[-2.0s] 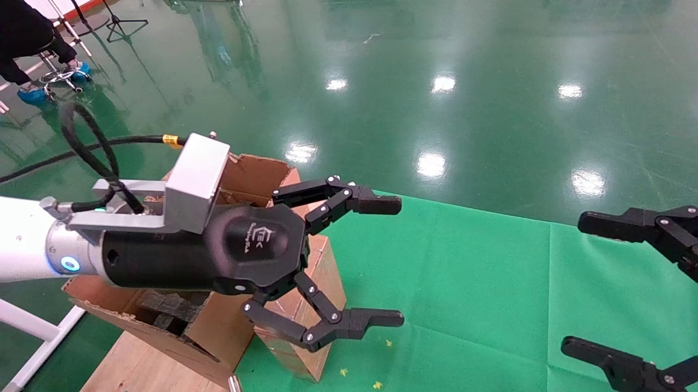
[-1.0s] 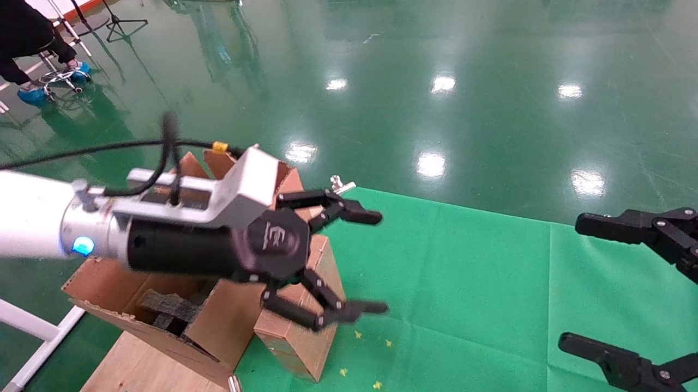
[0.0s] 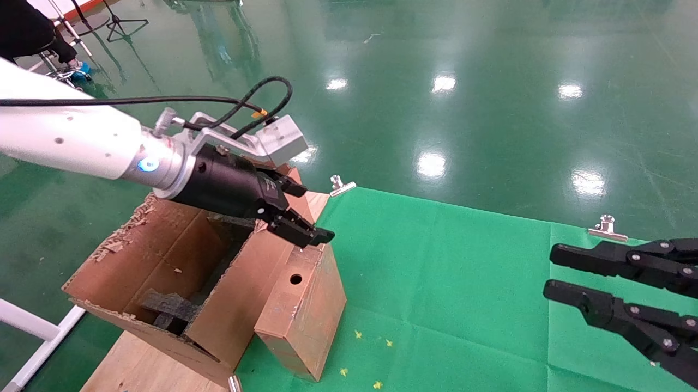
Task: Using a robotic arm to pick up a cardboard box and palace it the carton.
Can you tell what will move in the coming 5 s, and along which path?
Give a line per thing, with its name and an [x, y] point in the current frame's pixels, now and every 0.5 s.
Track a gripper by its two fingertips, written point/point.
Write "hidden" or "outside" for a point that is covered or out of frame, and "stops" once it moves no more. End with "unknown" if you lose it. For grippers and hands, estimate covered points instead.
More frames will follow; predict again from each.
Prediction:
small cardboard box: [301, 306] [301, 306] [301, 306] [301, 306] [301, 306] [302, 306] [303, 294] [267, 200] [137, 145] [142, 229] [153, 242]
left gripper: [306, 192]/[334, 236] [295, 219]/[327, 256] [293, 248]/[328, 282] [293, 263]/[327, 297] [294, 271]/[326, 302] [300, 277]/[324, 299] [298, 264]/[317, 279] [251, 173]/[269, 183] [123, 124]/[137, 128] [116, 197]/[130, 203] [135, 217]/[150, 223]
right gripper: [551, 255]/[544, 290] [550, 263]/[547, 280] [550, 267]/[548, 277] [550, 265]/[547, 277] [554, 255]/[547, 289] [563, 237]/[550, 316] [574, 225]/[557, 336] [579, 222]/[563, 345] stops

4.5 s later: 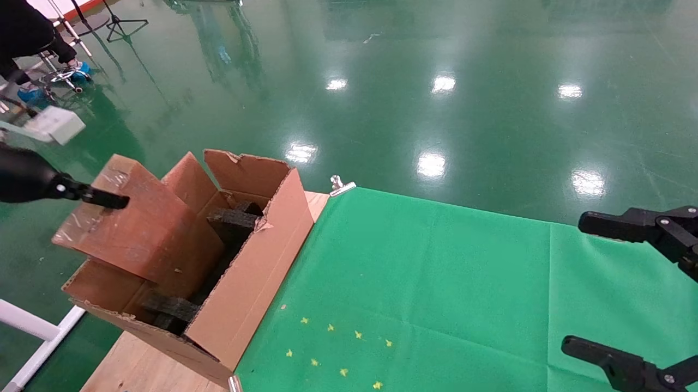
small cardboard box: [142, 229] [153, 242] [164, 255] [171, 264] [174, 265] [187, 270] [205, 280] stops
left gripper: [116, 197]/[130, 203] [135, 217]/[150, 223] [155, 236]/[171, 243] [168, 250]/[184, 258] [168, 249]/[190, 262] [160, 222]/[192, 242] [164, 189]/[196, 208] [166, 180]/[202, 199] [220, 179]/[252, 204] [286, 176]/[311, 212] [344, 181]/[361, 236]

